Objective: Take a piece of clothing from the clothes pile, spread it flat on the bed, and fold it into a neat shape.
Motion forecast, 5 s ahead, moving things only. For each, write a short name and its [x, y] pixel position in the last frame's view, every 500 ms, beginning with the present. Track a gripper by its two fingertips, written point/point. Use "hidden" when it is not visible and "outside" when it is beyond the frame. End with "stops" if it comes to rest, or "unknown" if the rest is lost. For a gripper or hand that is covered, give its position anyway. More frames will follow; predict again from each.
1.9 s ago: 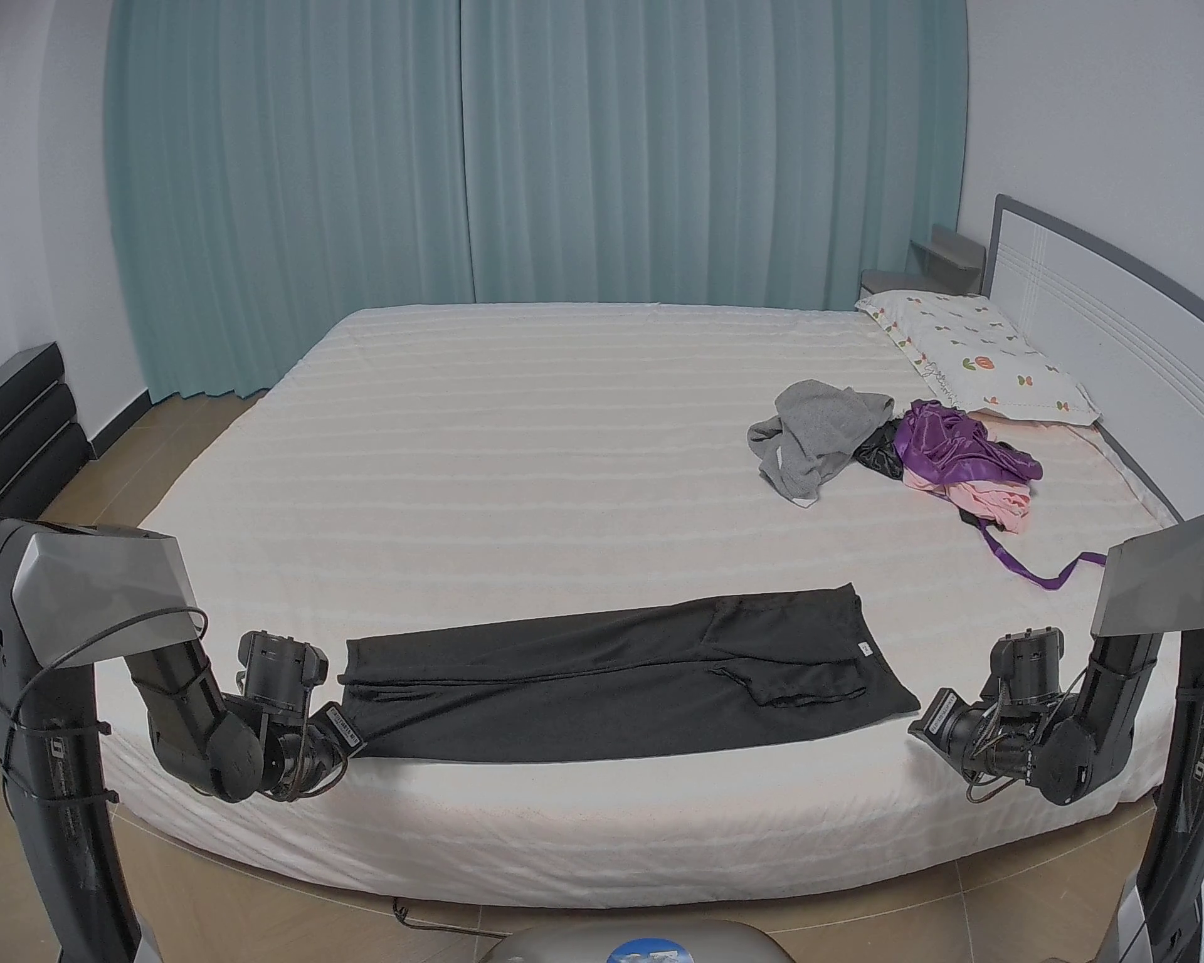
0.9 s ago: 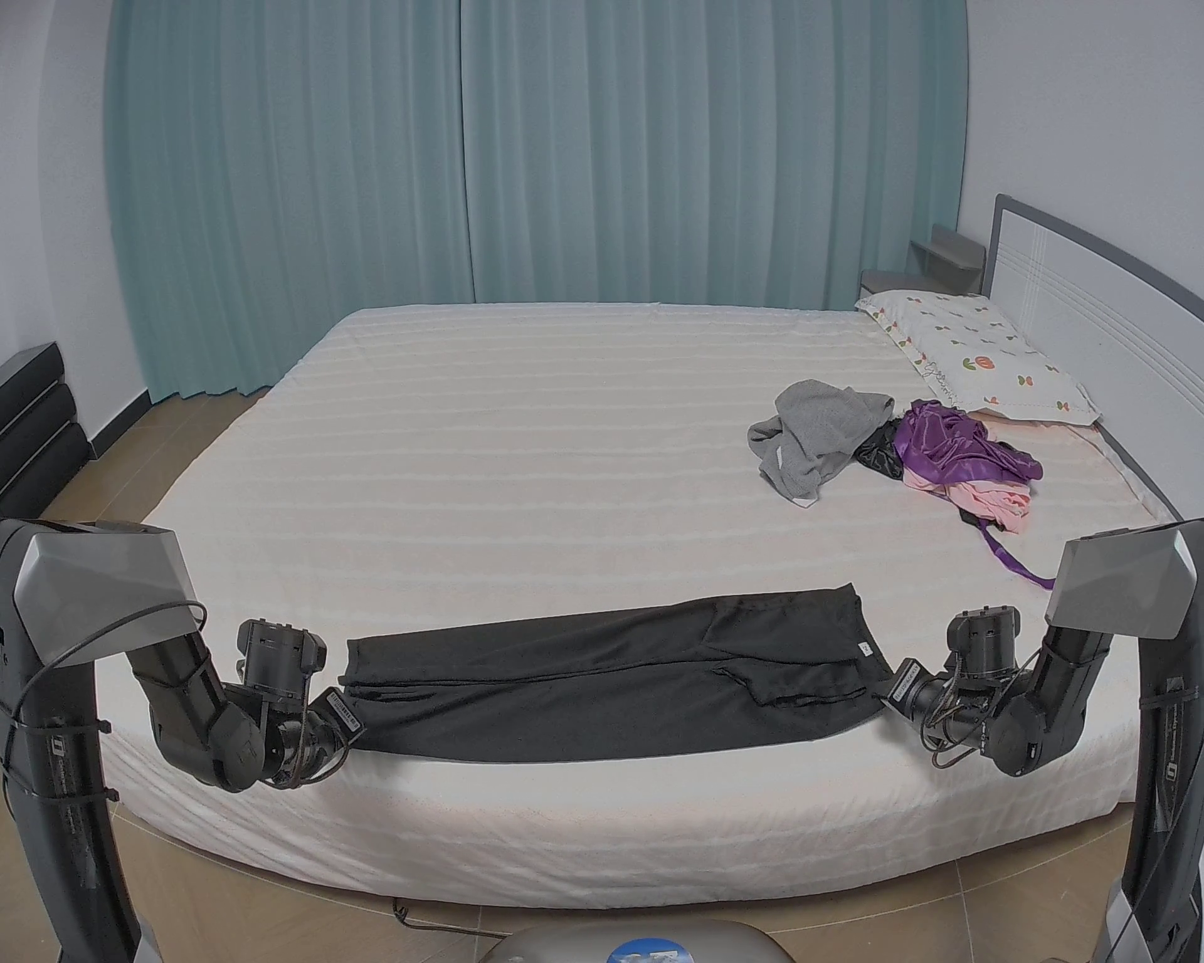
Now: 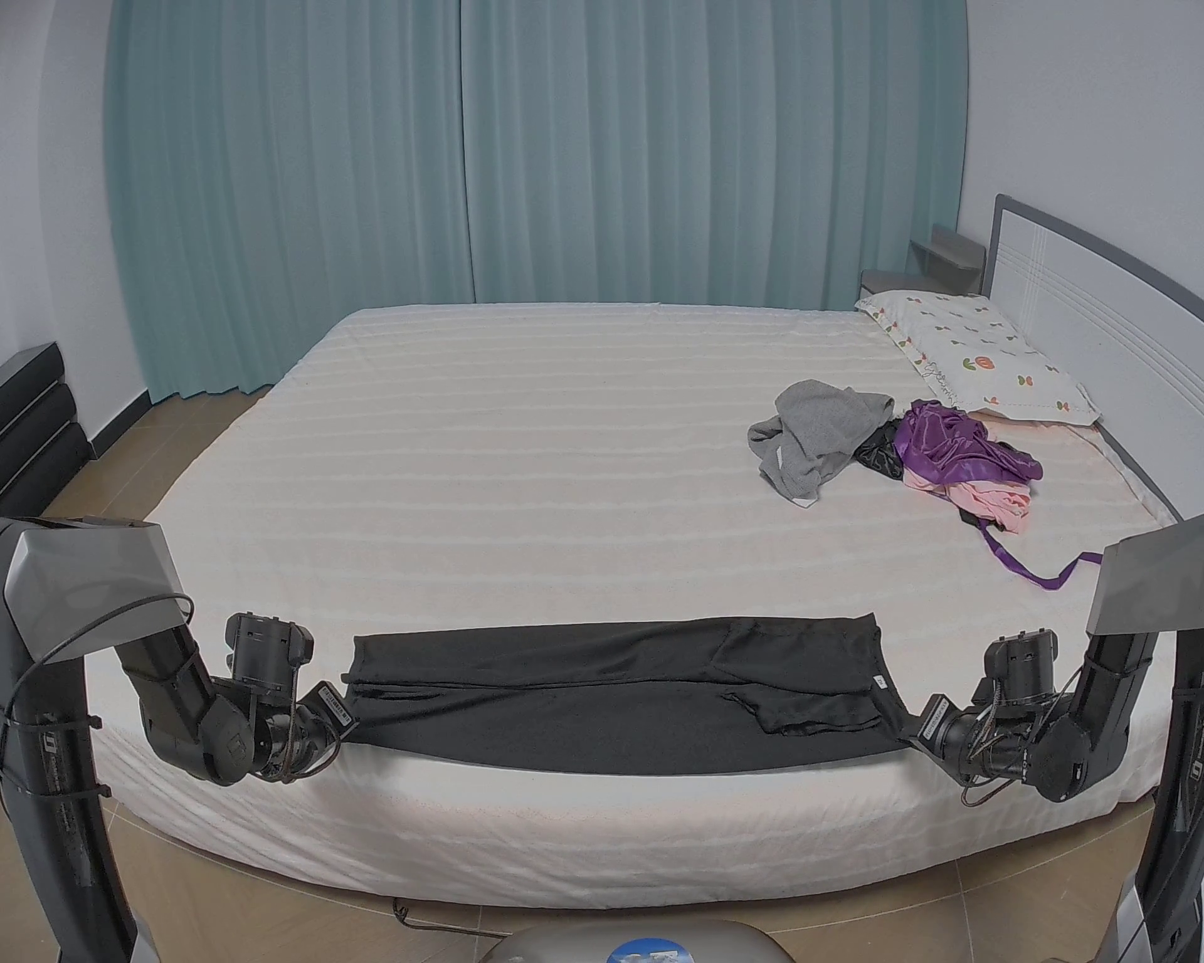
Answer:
robot's left gripper: [334, 732]/[337, 728] [310, 765]/[367, 714] [301, 741]/[349, 681] stops
robot's right gripper: [904, 736]/[907, 739] [884, 695]/[930, 742] [836, 679]/[883, 731] [852, 638]/[899, 695] [795, 668]/[845, 723] [782, 695]/[836, 746] [776, 688]/[831, 738] [803, 711]/[807, 715] [814, 723]/[818, 726] [795, 700]/[850, 749] [827, 671]/[878, 719]

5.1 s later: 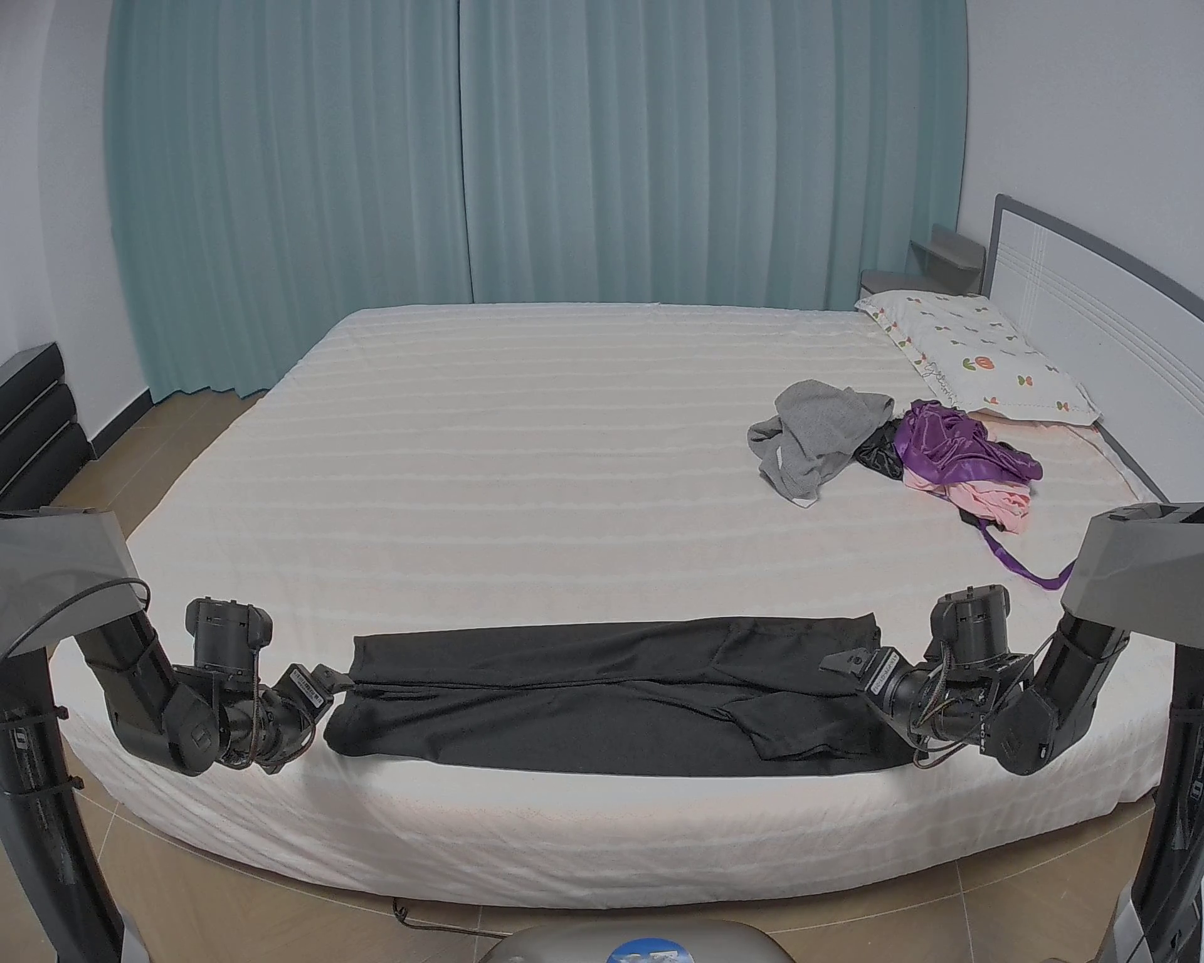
black trousers: [634, 698] [634, 698] [634, 698] [634, 698] [634, 716] [634, 731] stops
robot's left gripper: [300, 745]/[348, 687] [300, 744]/[348, 685] [303, 742]/[351, 682] [316, 741]/[366, 682] [319, 731]/[369, 671] [327, 729]/[378, 670] [382, 741]/[446, 690] [392, 732]/[459, 689] [347, 711]/[406, 665] [324, 689]/[377, 636] [334, 690]/[390, 646]
robot's right gripper: [825, 667]/[876, 715] [762, 693]/[821, 735] [778, 649]/[829, 702] [827, 631]/[866, 694] [828, 638]/[866, 699] [830, 638]/[869, 699] [831, 646]/[870, 706] [833, 649]/[871, 710] stops

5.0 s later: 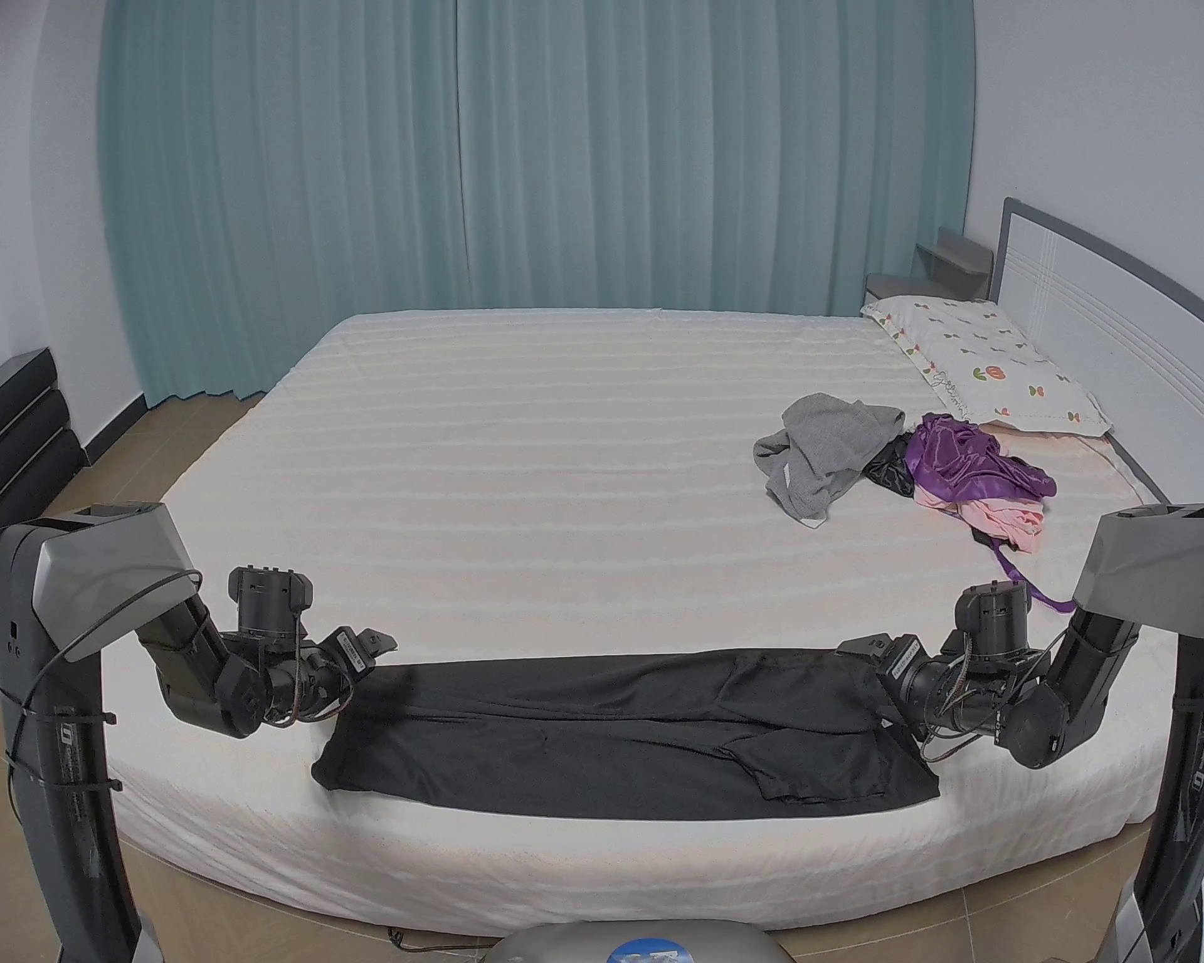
black trousers: [634, 735] [634, 735] [634, 731] [634, 714] stops
robot's left gripper: [334, 690]/[390, 646] [311, 749]/[369, 708] [308, 735]/[355, 683] [314, 742]/[361, 690] [315, 746]/[363, 695] [321, 761]/[376, 715] [329, 753]/[358, 732] [327, 757]/[331, 755] [319, 767]/[330, 758] [291, 725]/[344, 677] [327, 684]/[388, 655]
robot's right gripper: [842, 651]/[880, 709] [852, 653]/[890, 710] [842, 655]/[881, 712] [844, 652]/[882, 710] [842, 648]/[880, 705] [841, 652]/[879, 709] [842, 651]/[880, 708] [842, 652]/[880, 709] [848, 645]/[885, 703] [884, 617]/[916, 677] [885, 624]/[917, 684]

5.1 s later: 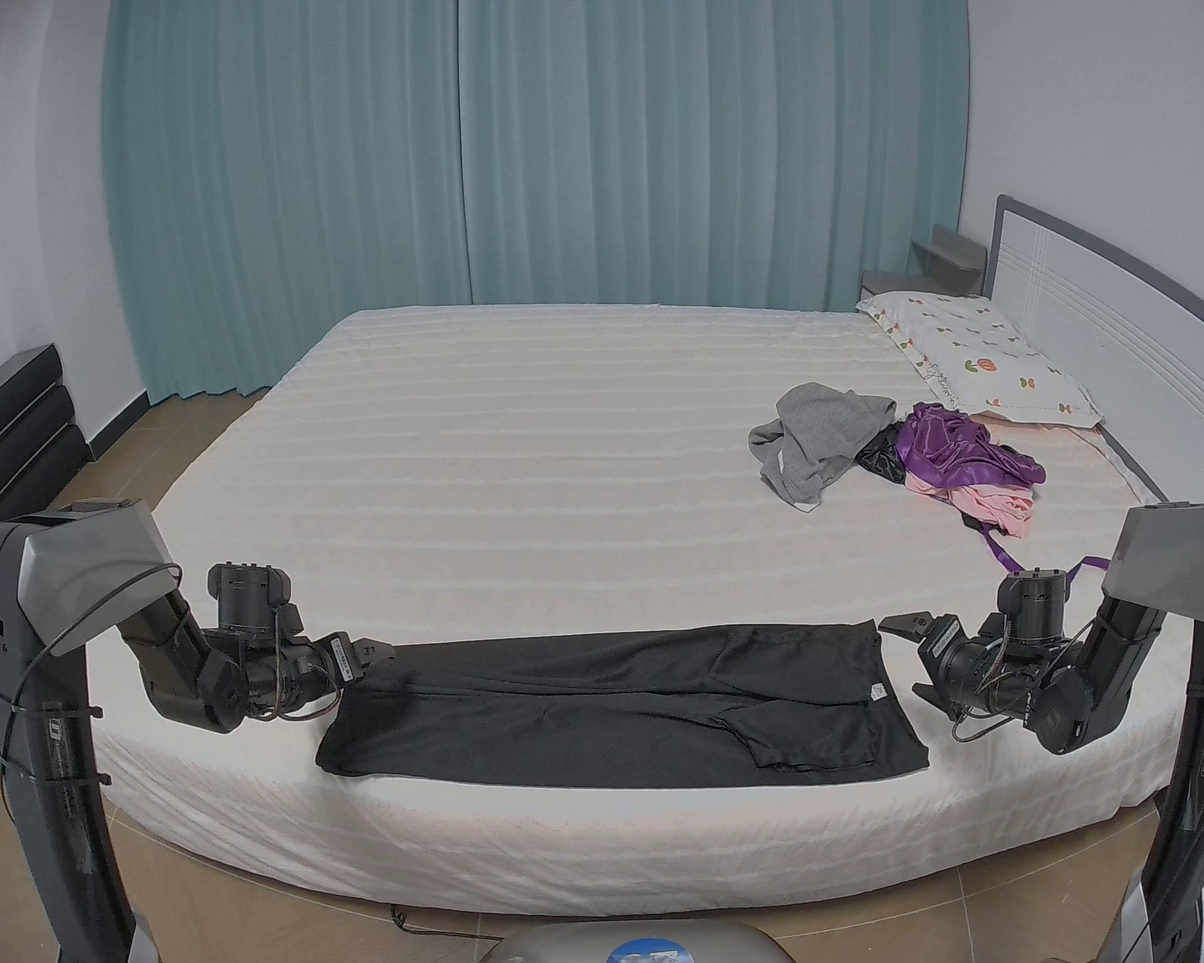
black trousers: [628, 707] [628, 707] [628, 707] [628, 707] [624, 707] [605, 708] [586, 709] [573, 705] [572, 696] [570, 686] [544, 686]
robot's left gripper: [328, 679]/[390, 653] [339, 692]/[401, 669] [367, 686]/[372, 684] [361, 688]/[366, 686] [354, 686]/[358, 684] [339, 681]/[343, 679] [309, 670]/[313, 668] [296, 666]/[300, 663] [302, 659]/[306, 656] [323, 653]/[327, 650] [369, 636]/[374, 633]

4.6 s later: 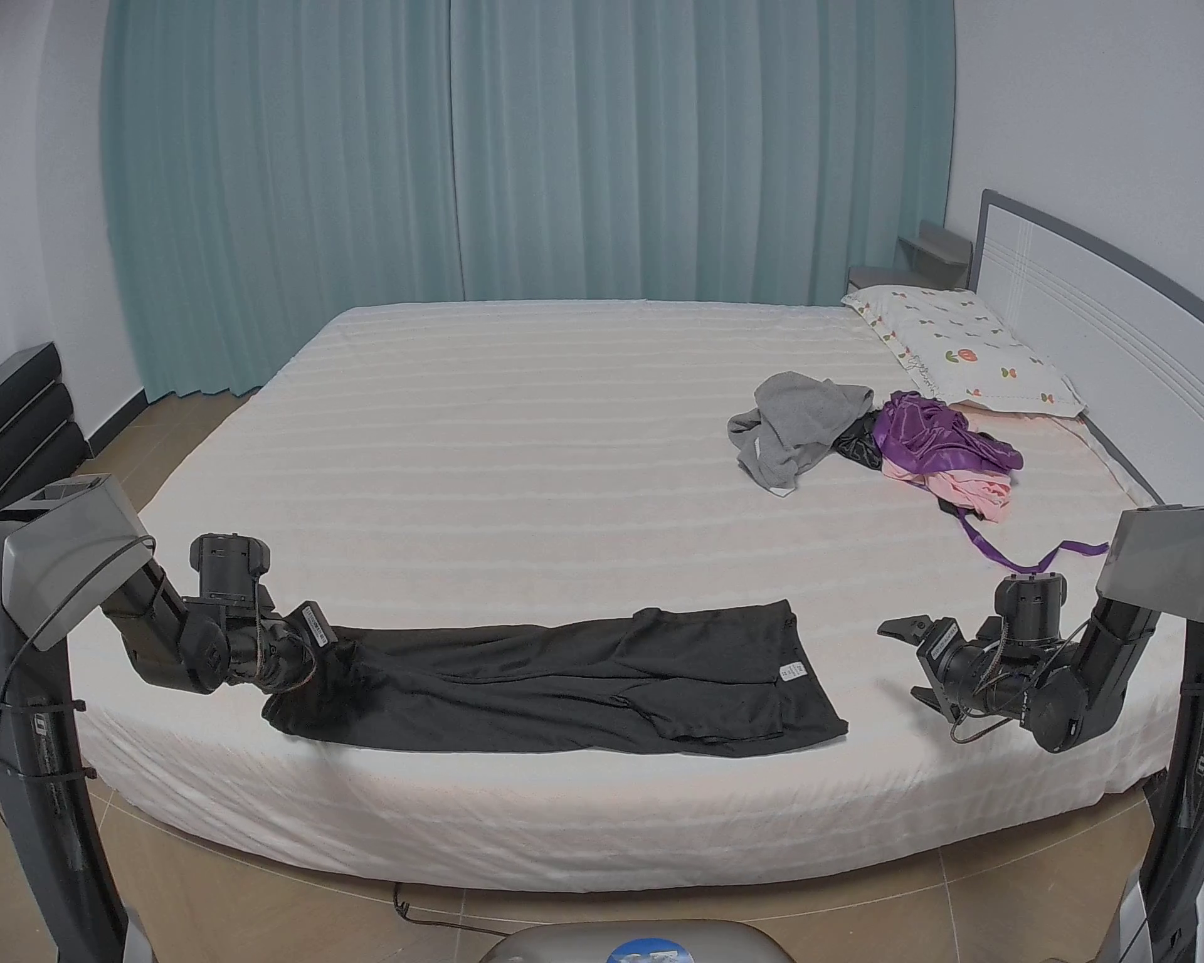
black trousers: [570, 685] [538, 686] [500, 689] [458, 693] [425, 696] [425, 696] [449, 696] [489, 696] [570, 698] [628, 702] [628, 705]
robot's left gripper: [328, 649]/[332, 646] [383, 636]/[388, 634] [427, 626]/[433, 624] [474, 628]/[479, 626] [463, 650]/[508, 634] [419, 649]/[486, 598] [352, 669]/[394, 595] [320, 686]/[353, 611] [320, 697]/[352, 623] stops
robot's right gripper: [884, 630]/[916, 690] [884, 630]/[915, 690] [880, 633]/[912, 693] [878, 636]/[910, 695] [873, 641]/[906, 700] [857, 649]/[892, 707] [795, 665]/[838, 717] [684, 664]/[744, 702] [672, 690]/[736, 710] [674, 698]/[737, 716] [674, 703]/[737, 721]

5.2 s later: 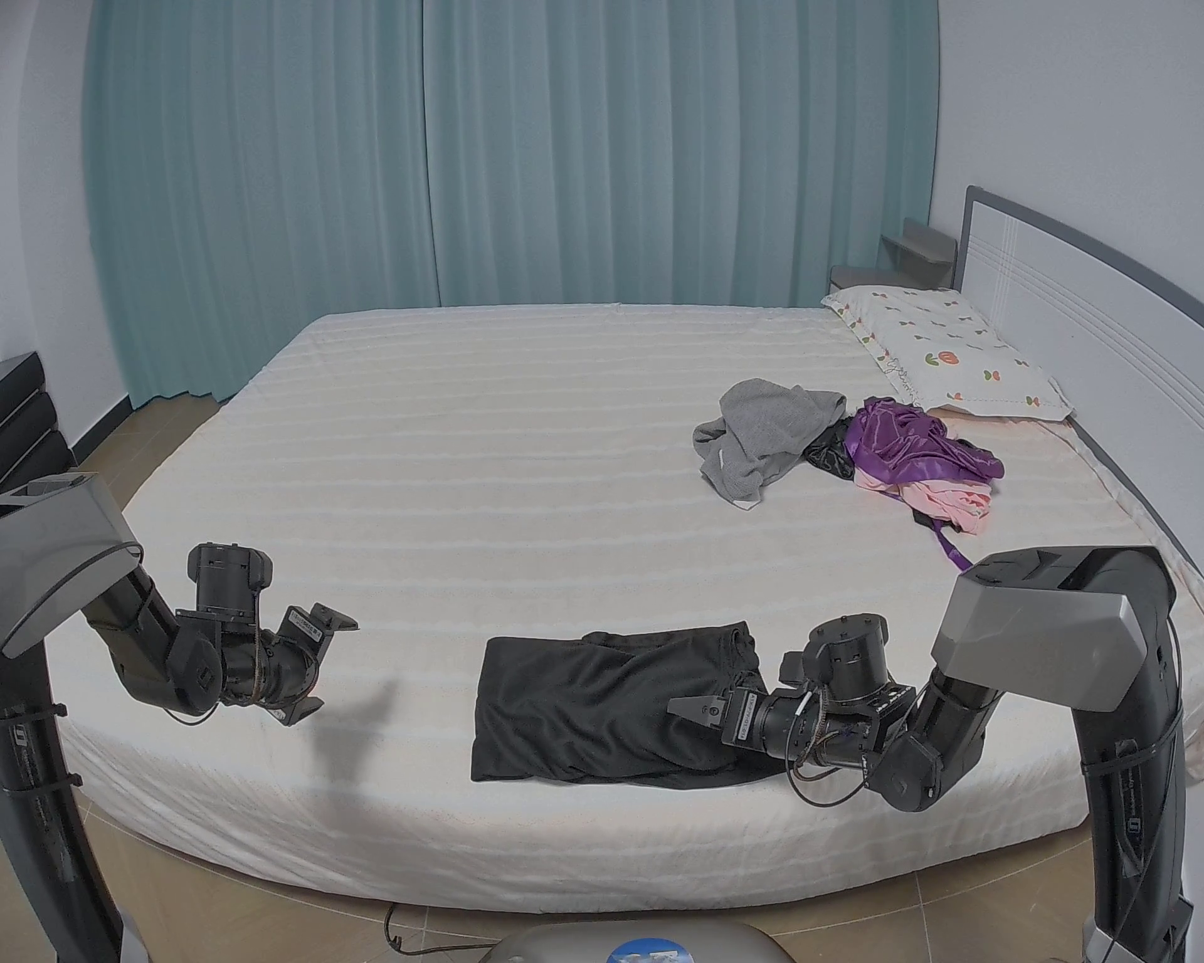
robot's right gripper: [675, 704]/[737, 722] [681, 709]/[741, 725] [731, 736]/[735, 737] [763, 738]/[771, 739] [727, 681]/[791, 696] [707, 635]/[766, 658] [741, 645]/[745, 646] [763, 626]/[767, 628] [764, 614]/[767, 616] [743, 609]/[783, 628] [753, 652]/[809, 682]

